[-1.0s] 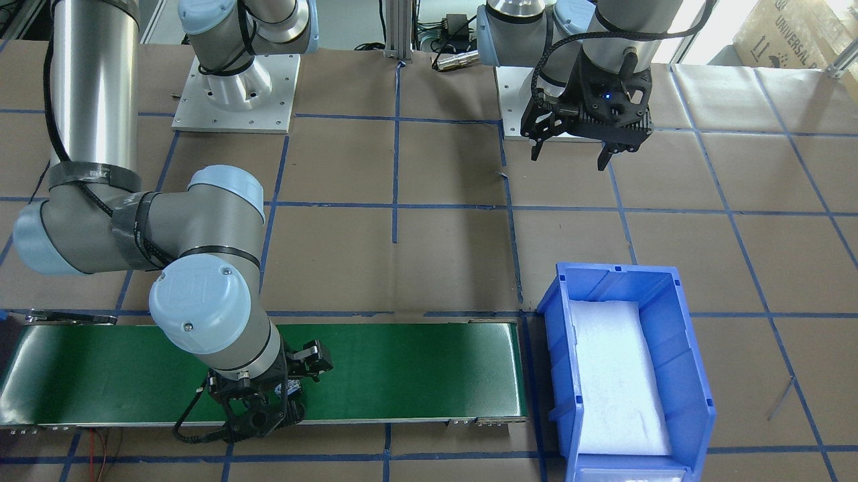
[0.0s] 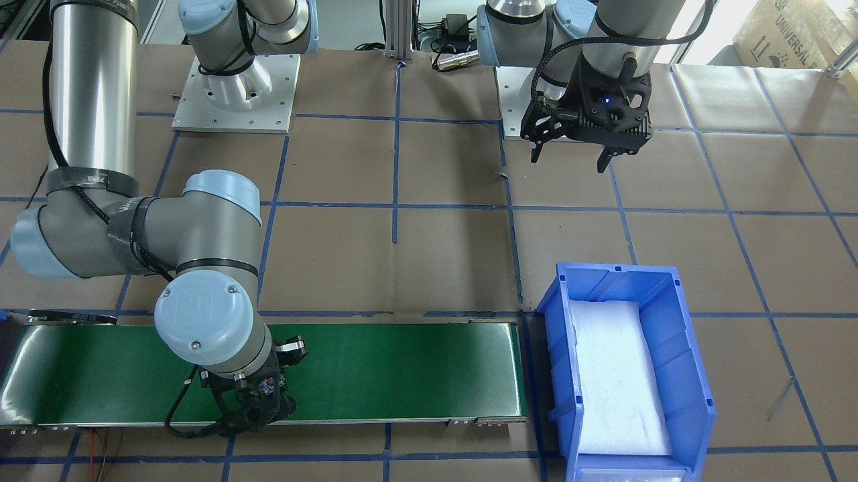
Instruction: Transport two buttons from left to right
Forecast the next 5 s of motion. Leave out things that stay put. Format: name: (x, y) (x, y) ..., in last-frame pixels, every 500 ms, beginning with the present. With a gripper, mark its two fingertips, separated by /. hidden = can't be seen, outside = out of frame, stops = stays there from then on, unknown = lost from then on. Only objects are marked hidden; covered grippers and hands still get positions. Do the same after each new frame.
robot's left gripper: (595, 169)/(535, 160) (595, 169)/(536, 160) (595, 170)/(535, 160) (595, 170)/(535, 161) (595, 170)/(535, 161) (596, 167)/(536, 157) (596, 165)/(536, 155) (595, 168)/(535, 159) (597, 168)/(537, 158) (614, 170)/(553, 162) (613, 171)/(553, 164)
robot's right gripper: (280, 367)/(256, 374) (233, 354)/(205, 362) (63, 306)/(29, 312) outside outside outside outside outside outside outside outside

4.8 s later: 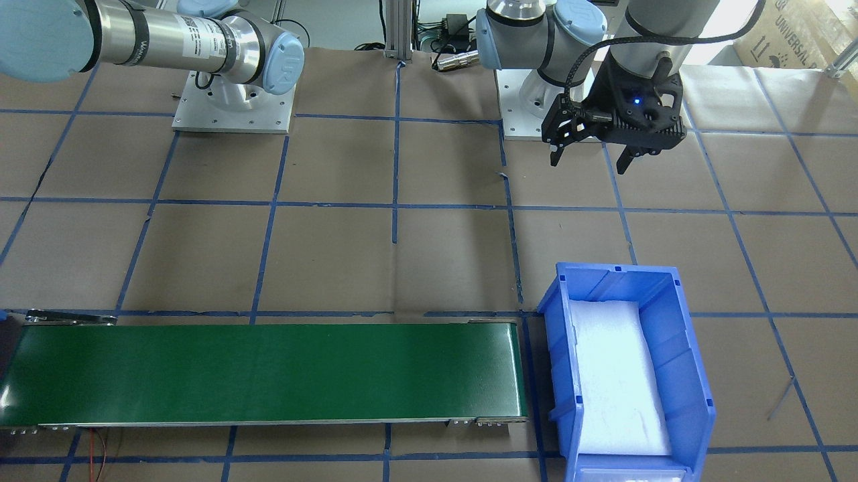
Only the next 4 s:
robot's right gripper: outside outside outside (58, 367)/outside (180, 306)/(87, 337) (232, 240)/(148, 262) (260, 214)/(183, 219) (263, 213)/(189, 216) (264, 206)/(192, 210)

